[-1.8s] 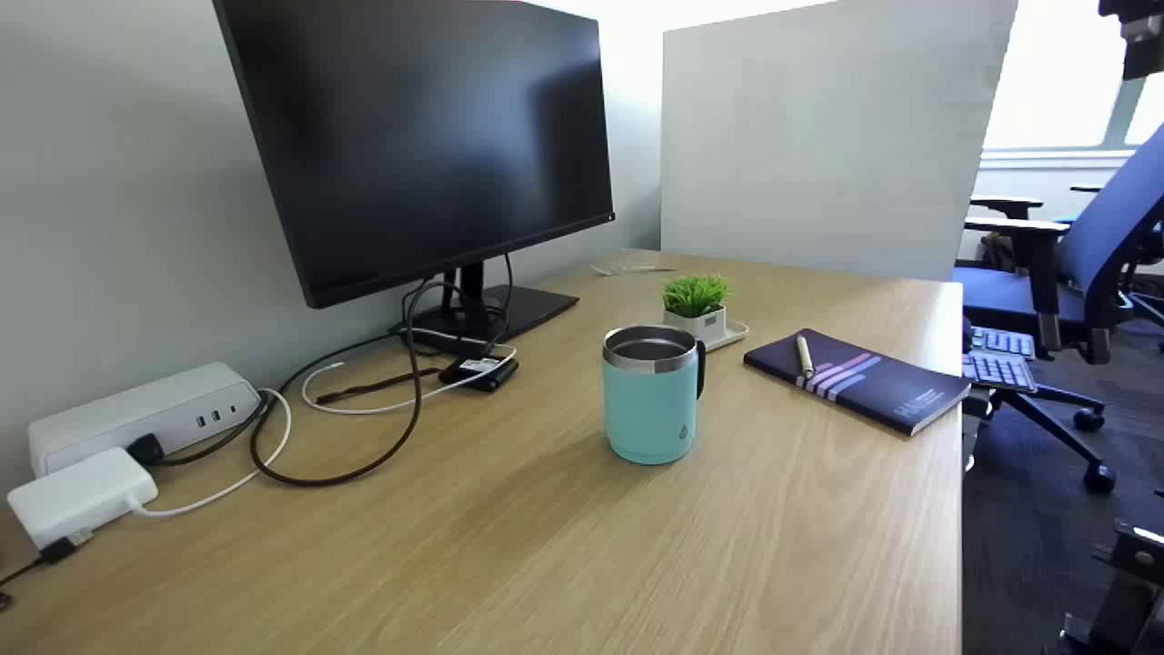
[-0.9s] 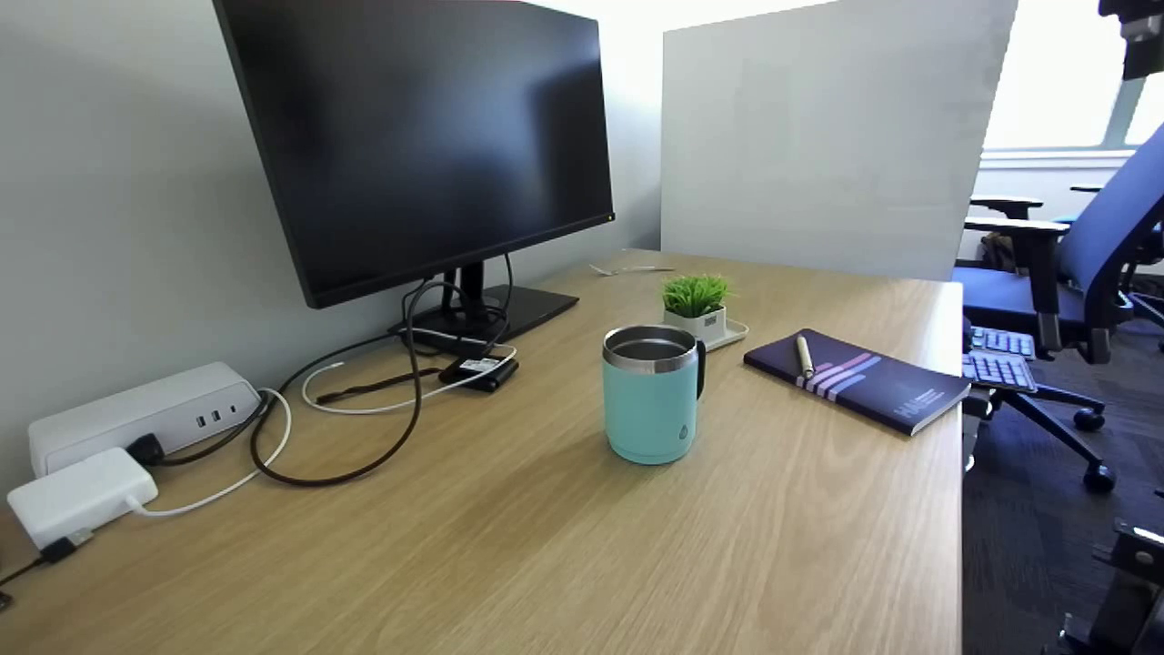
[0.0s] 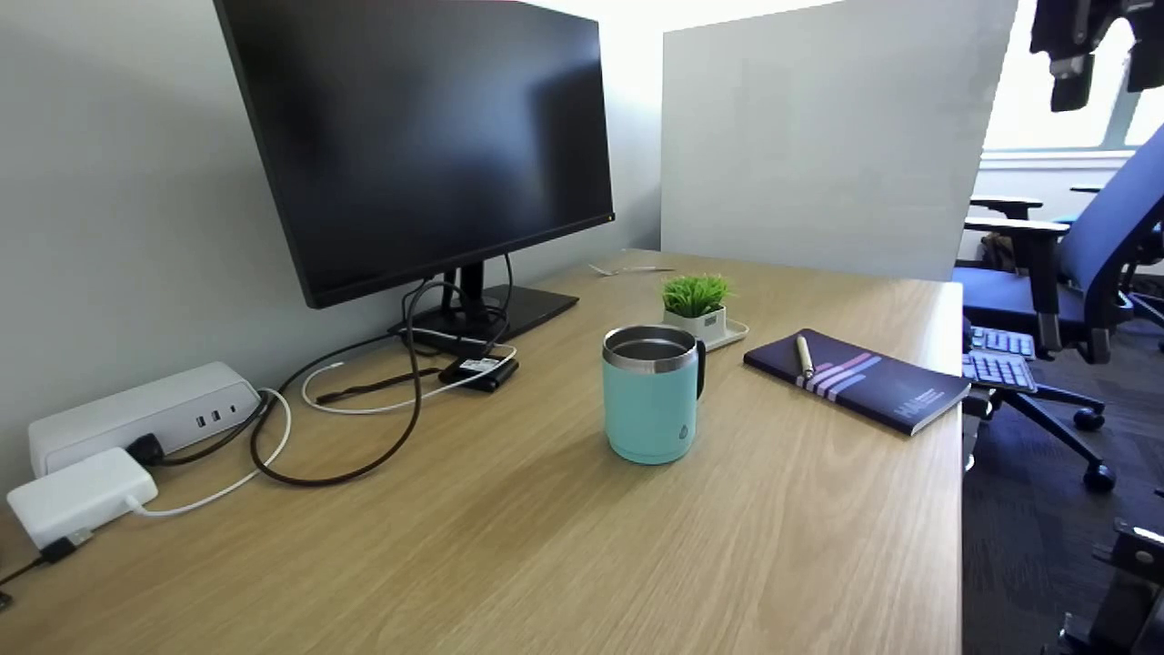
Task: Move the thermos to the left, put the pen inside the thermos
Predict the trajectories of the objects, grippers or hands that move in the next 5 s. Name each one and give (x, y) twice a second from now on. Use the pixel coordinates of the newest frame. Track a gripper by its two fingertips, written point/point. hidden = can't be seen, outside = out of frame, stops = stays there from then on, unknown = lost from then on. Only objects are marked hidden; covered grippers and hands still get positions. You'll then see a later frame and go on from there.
gripper: (1139, 86)/(1071, 107) (1033, 131)/(972, 154) (917, 178)/(862, 202) (816, 245)/(764, 272) (730, 267)/(679, 294) (708, 284)/(683, 317) (692, 264)/(680, 295) (674, 280)/(666, 314) (671, 310)/(666, 349) (684, 331)/(684, 373) (689, 339)/(691, 384)

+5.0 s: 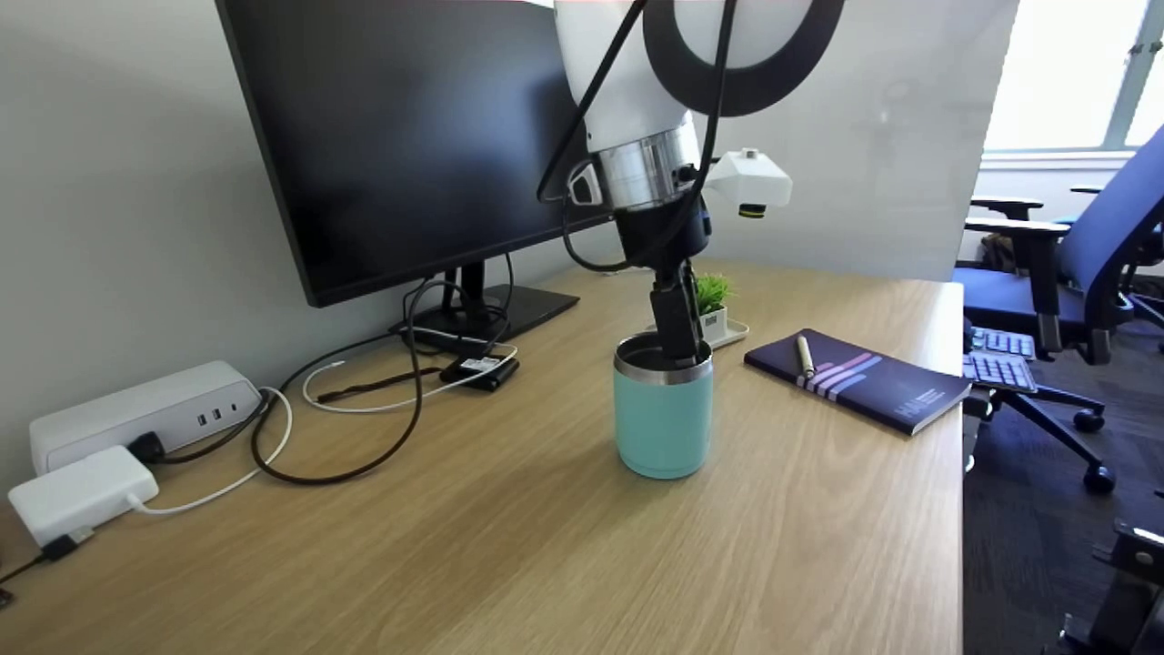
teal thermos mug with black handle: (662, 404) (662, 406) (662, 408) (671, 399) (680, 391) (693, 379) (700, 355) (709, 333) (744, 339) (771, 376) (759, 412)
gripper: (689, 339)/(691, 384) (672, 334)/(676, 379) (652, 341)/(657, 387) (658, 365)/(661, 388) (669, 364)/(669, 369) (711, 342)/(708, 345) (721, 329)/(716, 331) (734, 304)/(727, 306) (785, 306)/(776, 307) (815, 360)/(805, 360) (801, 401)/(791, 401)

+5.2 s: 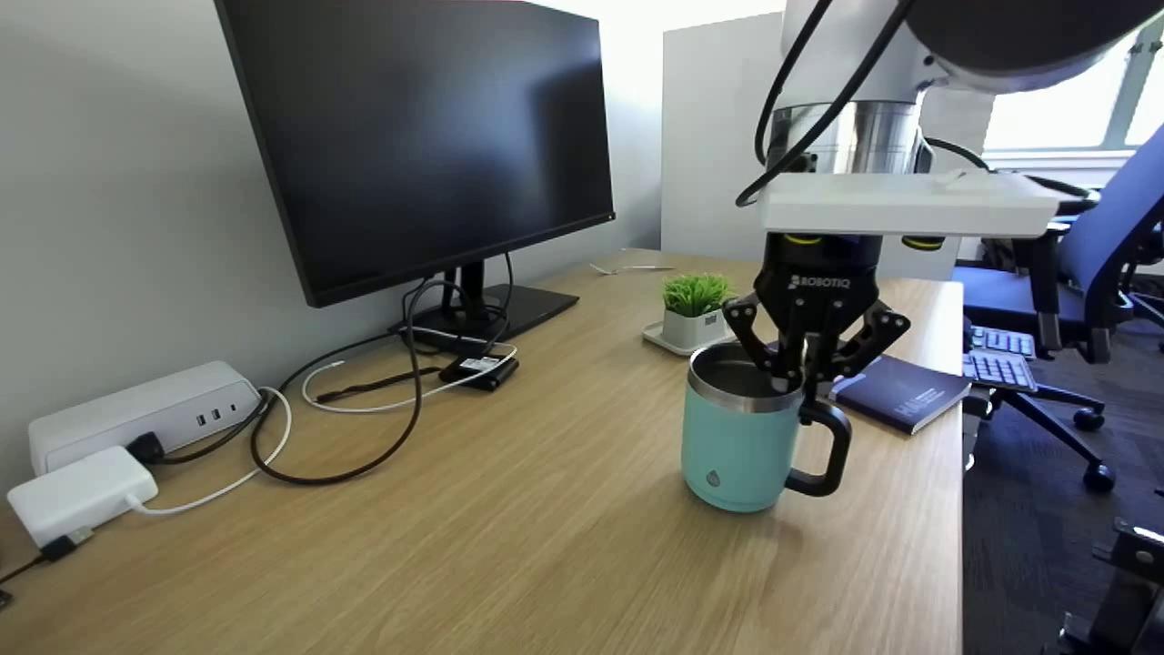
gripper: (798, 418)/(787, 417) (787, 429)/(772, 428) (823, 435)/(749, 429) (847, 347)/(734, 347) (902, 273)/(791, 289) (946, 225)/(878, 244) (940, 165)/(875, 178) (912, 181)/(836, 192) (904, 229)/(828, 240) (890, 268)/(812, 275) (856, 291)/(782, 294)

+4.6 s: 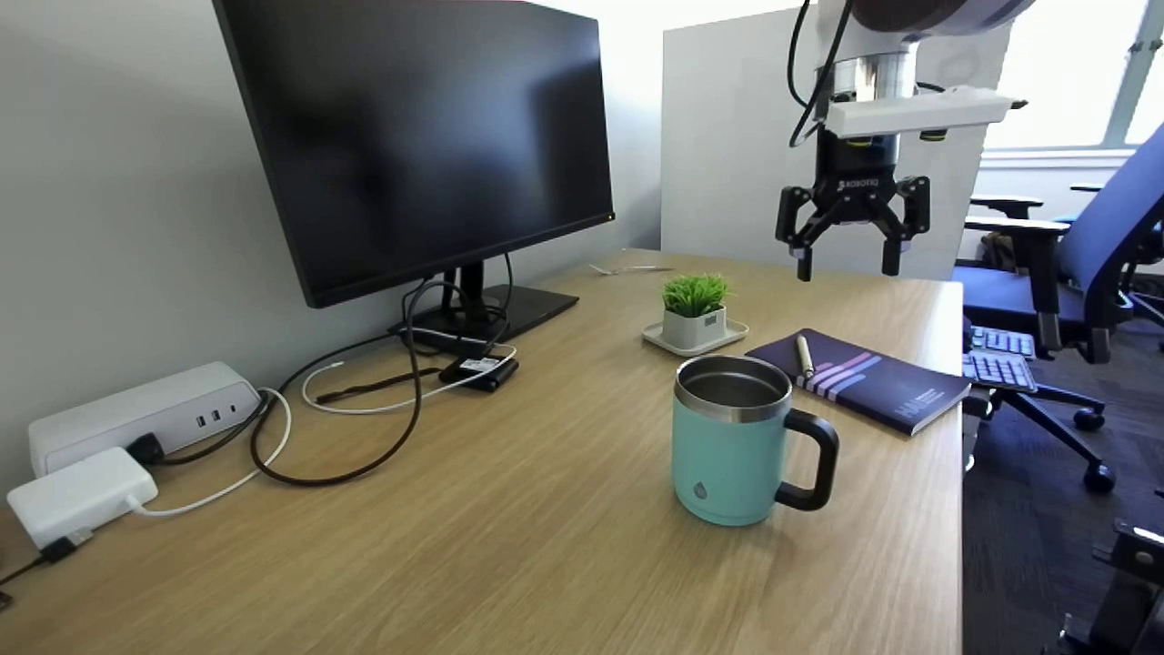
gold pen: (804, 355) (804, 355) (804, 355) (804, 355) (804, 355) (804, 355) (804, 355) (801, 356) (798, 357) (803, 340) (806, 302)
gripper: (884, 273)/(807, 279) (849, 296)/(775, 297) (845, 300)/(771, 301) (849, 314)/(776, 316) (842, 325)/(771, 326) (835, 338)/(764, 338) (835, 346)/(765, 346) (818, 354)/(777, 354) (800, 354)/(791, 354) (804, 340)/(795, 340) (802, 288)/(792, 290)

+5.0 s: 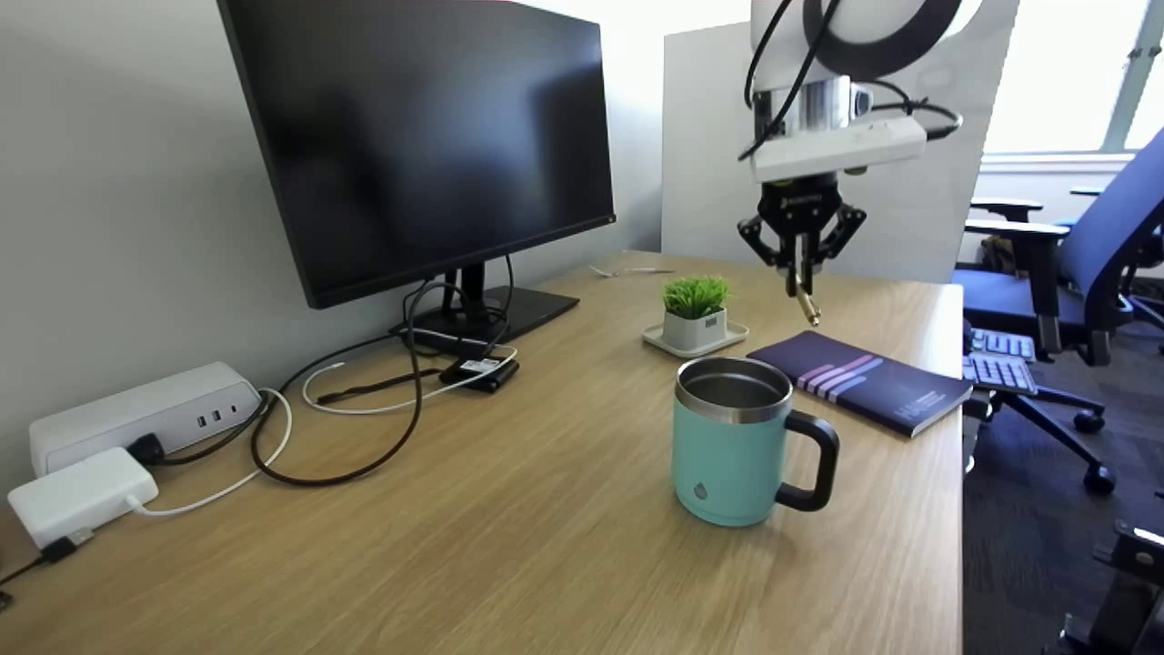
gold pen: (806, 302) (822, 291) (837, 280) (851, 297) (799, 311) (747, 325) (735, 349) (732, 364) hidden hidden hidden
gripper: (802, 288)/(792, 290) (806, 227)/(795, 229) (812, 212)/(798, 215) (835, 258)/(818, 262) (777, 250)/(761, 254) (727, 292)/(713, 296) (724, 319)/(710, 323) (720, 332)/(707, 335) (714, 350)/(701, 354) (705, 366)/(691, 370) (704, 361)/(690, 365)

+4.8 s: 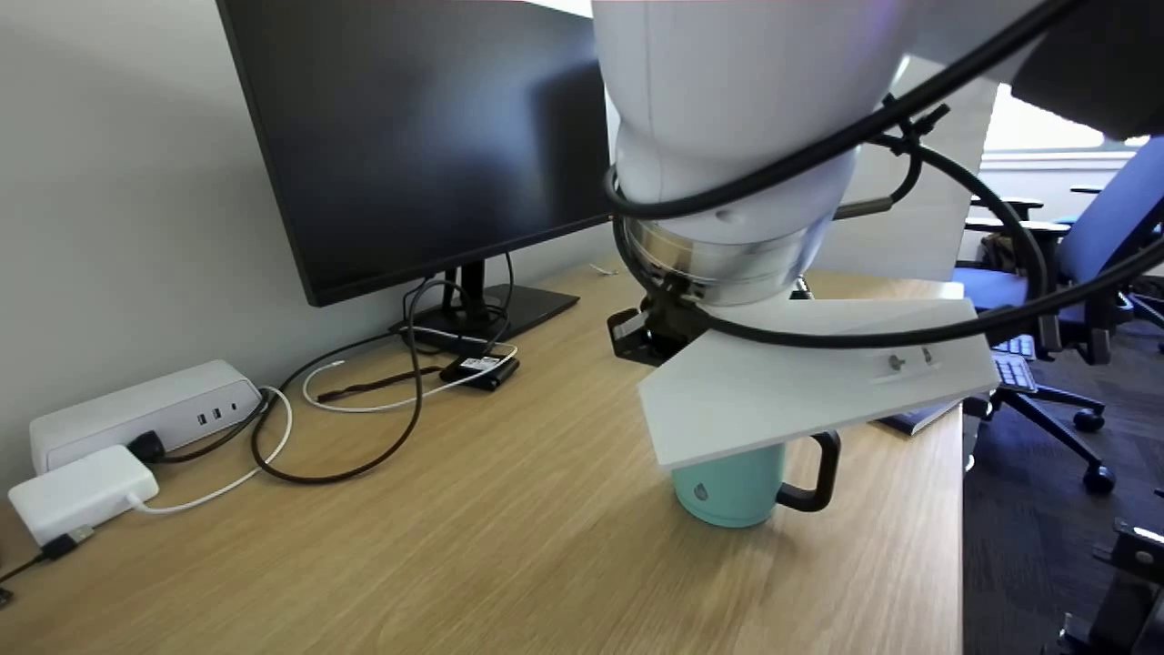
gripper: (703, 364)/(689, 368) (708, 356)/(695, 360) (714, 353)/(701, 356) (731, 352)/(693, 362) (744, 309)/(651, 331) (741, 263)/(629, 281) (746, 241)/(631, 257) (760, 240)/(652, 250) (797, 240)/(692, 246) (796, 247)/(704, 251) (868, 214)/(811, 220)

